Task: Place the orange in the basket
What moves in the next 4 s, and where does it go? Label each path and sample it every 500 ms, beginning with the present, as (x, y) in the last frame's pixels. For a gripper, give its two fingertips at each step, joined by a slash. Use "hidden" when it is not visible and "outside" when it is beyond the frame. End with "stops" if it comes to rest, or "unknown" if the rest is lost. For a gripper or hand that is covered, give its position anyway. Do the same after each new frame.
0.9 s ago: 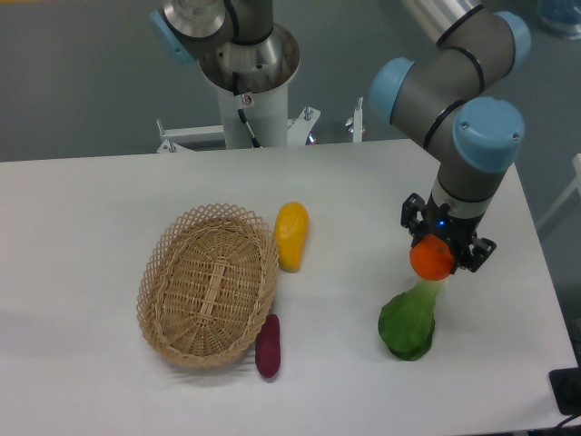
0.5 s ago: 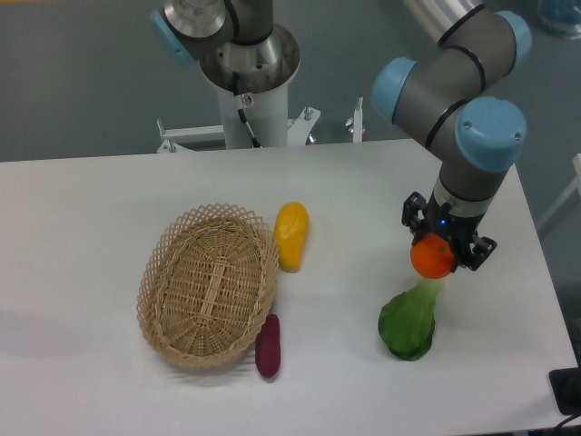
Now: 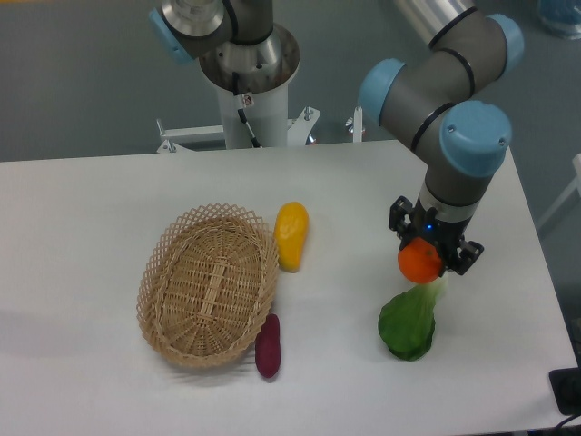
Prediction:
orange: (420, 260) (372, 275) (285, 287) (223, 284) (203, 282) (196, 294) (200, 296) stops
gripper: (434, 267)/(414, 253) (384, 281)/(364, 268) (296, 295)/(279, 280) (236, 292)/(221, 277) (213, 289)/(198, 273) (220, 300)/(188, 267) (275, 292)/(236, 264) (400, 268)/(355, 241) (442, 265)/(396, 239)

